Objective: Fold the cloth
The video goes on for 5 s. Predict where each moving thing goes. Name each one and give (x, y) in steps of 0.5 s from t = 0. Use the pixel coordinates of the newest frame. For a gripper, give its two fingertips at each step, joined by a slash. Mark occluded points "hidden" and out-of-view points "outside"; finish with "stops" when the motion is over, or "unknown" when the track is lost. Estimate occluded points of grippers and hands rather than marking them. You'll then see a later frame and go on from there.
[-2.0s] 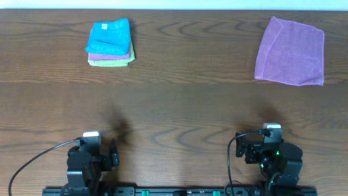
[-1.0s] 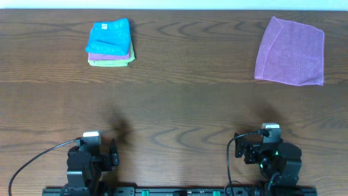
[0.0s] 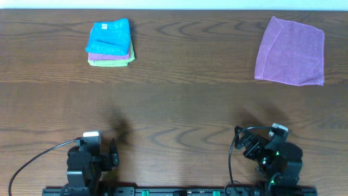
purple cloth: (291, 53) (291, 53) (291, 53) (291, 53) (291, 53) (291, 53) (290, 53) (284, 52) (248, 59) (204, 79) (187, 91)
robot's right gripper: (237, 127)/(255, 136) (256, 88)/(271, 103) (301, 74)/(310, 98) (312, 84)/(313, 102) (318, 77)/(320, 88) (314, 77)/(317, 88) (315, 77)/(317, 88) (294, 79)/(294, 79) (222, 76)/(222, 76) (181, 112)/(181, 112) (157, 115)/(176, 125)

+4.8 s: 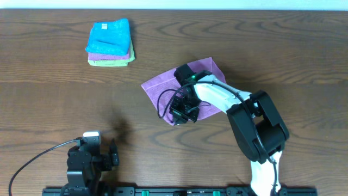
robot's left gripper: (86, 142)/(113, 140) (86, 142)/(113, 140) (86, 142)/(113, 140) (86, 142)/(113, 140) (102, 136)/(124, 131) (122, 129)/(133, 122) (150, 156)/(171, 147) (167, 143)/(186, 130) (170, 137)/(184, 120) (175, 132)/(178, 125) (177, 129)/(177, 128)
robot's right gripper: (173, 124)/(173, 124) (154, 116)/(174, 126) (164, 139)/(188, 145) (200, 102)/(223, 99) (219, 96)/(245, 93) (221, 99)/(248, 98) (247, 85)/(275, 87) (253, 73)/(276, 73) (243, 79)/(259, 79) (238, 86)/(253, 87) (234, 93)/(247, 94)

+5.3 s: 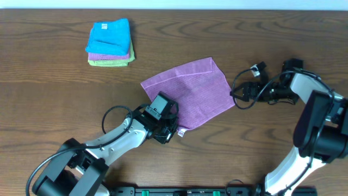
purple cloth: (188, 95) (188, 95) (188, 96) (189, 96) (202, 102) (208, 95) (206, 83) (206, 81) (206, 82) (203, 94) (201, 107)
robot's left gripper: (177, 129)/(177, 128) (175, 128)/(175, 128) (175, 128)/(175, 128) (175, 128)/(175, 128) (176, 128)/(177, 128) (175, 109)/(175, 109) (168, 80)/(169, 80) (164, 73)/(164, 72) (161, 80)/(162, 80) (162, 106)/(162, 106) (156, 129)/(157, 129)
robot's right gripper: (231, 94)/(243, 95) (225, 100)/(235, 101) (230, 100)/(236, 101) (233, 102)/(233, 102) (243, 117)/(243, 117) (252, 103)/(252, 103) (249, 75)/(249, 75) (252, 67)/(252, 67) (251, 78)/(251, 78) (250, 97)/(250, 97) (243, 124)/(243, 124)

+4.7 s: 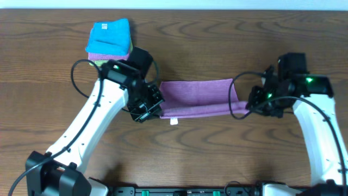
purple cloth: (201, 99) (202, 112) (202, 120) (202, 120) (202, 120) (202, 120) (202, 118) (200, 113) (199, 109) stops
robot's left gripper: (161, 115)/(161, 115) (155, 140)/(156, 140) (162, 133)/(163, 133) (171, 107)/(171, 106) (169, 106)/(169, 106) (168, 99)/(168, 99) (170, 93)/(170, 93) (169, 85)/(169, 85) (170, 76)/(171, 75) (168, 77)/(179, 69) (150, 88)/(168, 77)
robot's right gripper: (247, 106)/(247, 106) (243, 131)/(243, 131) (234, 129)/(245, 133) (220, 106)/(220, 106) (225, 88)/(225, 88) (225, 97)/(225, 97) (224, 92)/(224, 92) (228, 89)/(228, 89) (226, 82)/(226, 82) (216, 82)/(228, 83) (215, 90)/(240, 92)

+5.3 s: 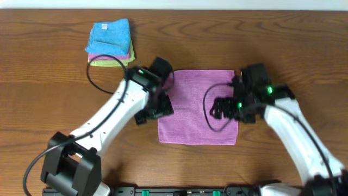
robot's left gripper: (147, 119)/(167, 113) (148, 149)/(168, 147) (149, 146)/(170, 142) (155, 142)/(167, 139) (165, 137)/(166, 136) (165, 142)/(165, 142) (165, 143)/(165, 143) (165, 143)/(165, 143) (167, 148)/(167, 147) (165, 137)/(166, 137) (160, 132)/(160, 131)
robot's right gripper: (211, 112)/(233, 115) (210, 135)/(231, 138) (211, 134)/(232, 137) (216, 139)/(235, 144) (215, 139)/(235, 144) (216, 143)/(236, 149) (227, 140)/(240, 146) (234, 143)/(236, 144) (236, 142)/(236, 142) (236, 135)/(236, 135) (235, 132)/(235, 132)

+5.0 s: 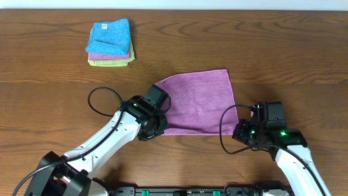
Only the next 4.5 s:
purple cloth: (196, 104) (202, 115) (203, 115) (203, 114) (203, 115) (203, 116) (202, 119) (200, 122) (198, 114) (197, 107)
robot's left gripper: (160, 132)/(160, 131) (163, 135)/(163, 135) (163, 148)/(177, 145) (167, 155)/(176, 154) (169, 150)/(178, 149) (174, 151)/(175, 151) (167, 155)/(168, 155) (167, 153)/(168, 153) (164, 136)/(165, 136) (164, 123)/(164, 123)
robot's right gripper: (235, 132)/(235, 132) (239, 141)/(239, 141) (239, 138)/(239, 138) (241, 136)/(241, 136) (241, 136)/(241, 136) (241, 136)/(241, 136) (241, 144)/(241, 144) (236, 152)/(236, 152) (234, 136)/(234, 136) (235, 119)/(235, 119)

